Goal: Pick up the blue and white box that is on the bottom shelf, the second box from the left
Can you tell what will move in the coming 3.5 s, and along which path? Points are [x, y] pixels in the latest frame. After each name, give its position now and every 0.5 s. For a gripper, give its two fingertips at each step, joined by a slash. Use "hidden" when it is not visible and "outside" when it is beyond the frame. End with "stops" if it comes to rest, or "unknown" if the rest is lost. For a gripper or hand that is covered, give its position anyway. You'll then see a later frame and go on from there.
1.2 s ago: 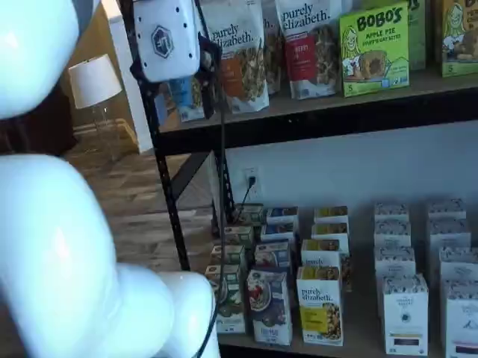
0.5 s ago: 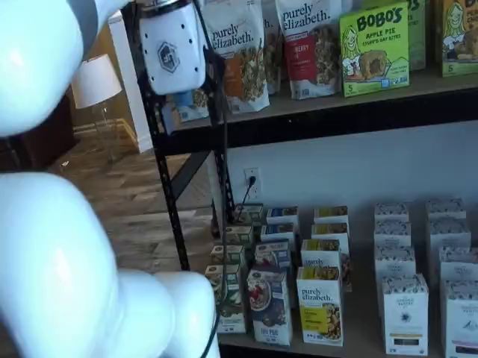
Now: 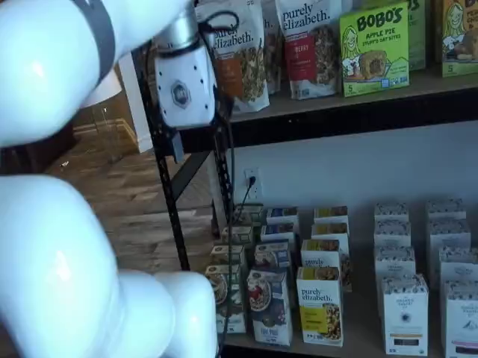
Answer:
gripper: [181, 157]/[221, 154] [195, 189]/[232, 186] [204, 223]/[238, 223] [213, 243]/[246, 243] [220, 252]/[251, 251] [223, 257]/[251, 256] [230, 265]/[257, 264] [234, 271]/[261, 270]

